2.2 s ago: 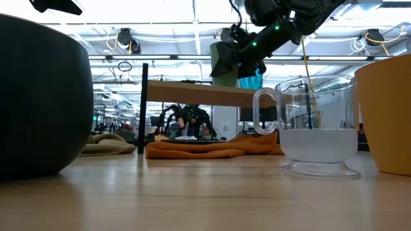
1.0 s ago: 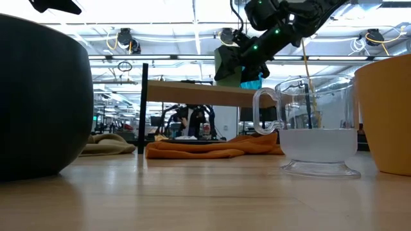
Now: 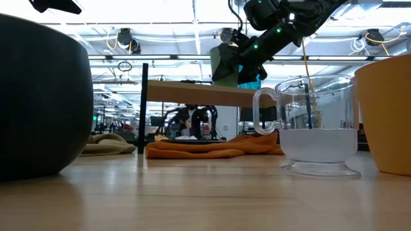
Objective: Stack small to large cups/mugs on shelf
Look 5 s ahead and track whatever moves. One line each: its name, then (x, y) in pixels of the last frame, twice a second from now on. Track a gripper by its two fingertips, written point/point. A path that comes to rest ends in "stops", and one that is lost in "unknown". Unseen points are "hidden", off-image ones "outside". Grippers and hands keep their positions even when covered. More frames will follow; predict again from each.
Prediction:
green plastic cup: (224, 69) (216, 68) (206, 70) stops
robot's left gripper: (83, 14)/outside (82, 14)/outside (82, 14)/outside (84, 13)/outside (88, 14)/outside (90, 10)/outside outside (99, 3)/outside (100, 7)/outside (99, 7)/outside outside
robot's right gripper: (214, 79)/(230, 85) (214, 90)/(230, 93) (213, 90)/(229, 93) (217, 51)/(230, 61) outside outside outside outside outside outside outside

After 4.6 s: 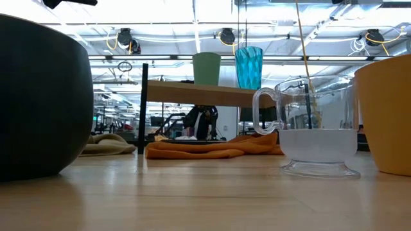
robot's left gripper: (98, 3)/outside outside (97, 8)/outside (57, 26)/outside (42, 38)/outside (45, 47)/(21, 13) (59, 52)/(39, 24) (66, 69)/(46, 46) (70, 79)/(49, 60) (56, 90)/(35, 71) (65, 91)/(45, 73)

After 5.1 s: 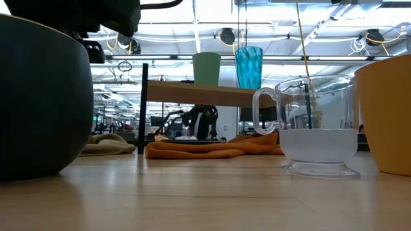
black rounded mug: (40, 98) (35, 83) (38, 68) (52, 50) (66, 33) (93, 18) (134, 13) (155, 22) (161, 41) (165, 52) (167, 53)
robot's left gripper: (66, 91)/(47, 74) (45, 77)/(44, 76) (44, 73)/(43, 72) (86, 25)/(85, 24) (95, 14)/(95, 13) (109, 23)/(108, 23) (146, 0)/outside (156, 11)/(156, 10) (163, 38)/(163, 38) (162, 51)/(162, 51) (164, 51)/(164, 51)
robot's right gripper: outside outside outside outside outside outside outside outside outside outside outside/(309, 1)

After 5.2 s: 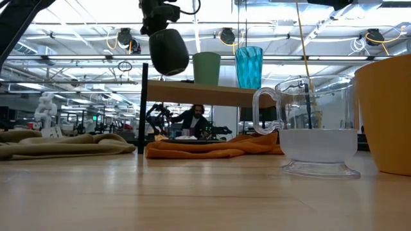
black rounded mug: (169, 52) (170, 56) (171, 59) (169, 62) (170, 64) (171, 65) (170, 65) (170, 65) (166, 67) stops
robot's left gripper: (164, 51)/(164, 51) (167, 54)/(167, 54) (167, 57)/(167, 57) (165, 62)/(165, 61) (167, 66)/(167, 66) (167, 66)/(167, 66) (167, 67)/(167, 66) (166, 70)/(166, 70) stops

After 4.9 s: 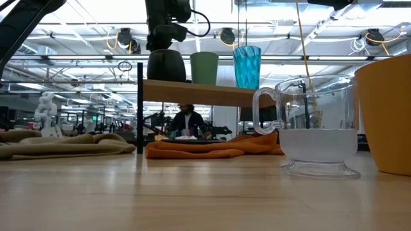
robot's left gripper: (163, 69)/(164, 69) (164, 69)/(165, 68) (168, 62)/(168, 61) (168, 62)/(169, 61) (168, 62)/(168, 61) (167, 66)/(168, 65) (164, 71)/(165, 70) (163, 72)/(166, 69) (166, 68)/(169, 64) (168, 43)/(170, 39) outside
robot's right gripper: outside/(309, 1) outside/(309, 1) outside/(309, 1) outside/(309, 1) outside/(309, 1) outside/(309, 3) outside/(309, 3) outside/(309, 3) outside/(309, 3) outside/(309, 1) outside

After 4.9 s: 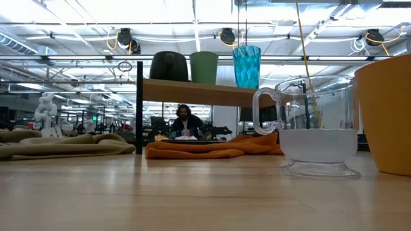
robot's right gripper: outside outside outside outside outside outside/(304, 7) (332, 12)/(316, 36) (374, 24)/(356, 57) outside/(357, 42) (395, 35)/(377, 73) (404, 43)/(386, 79)

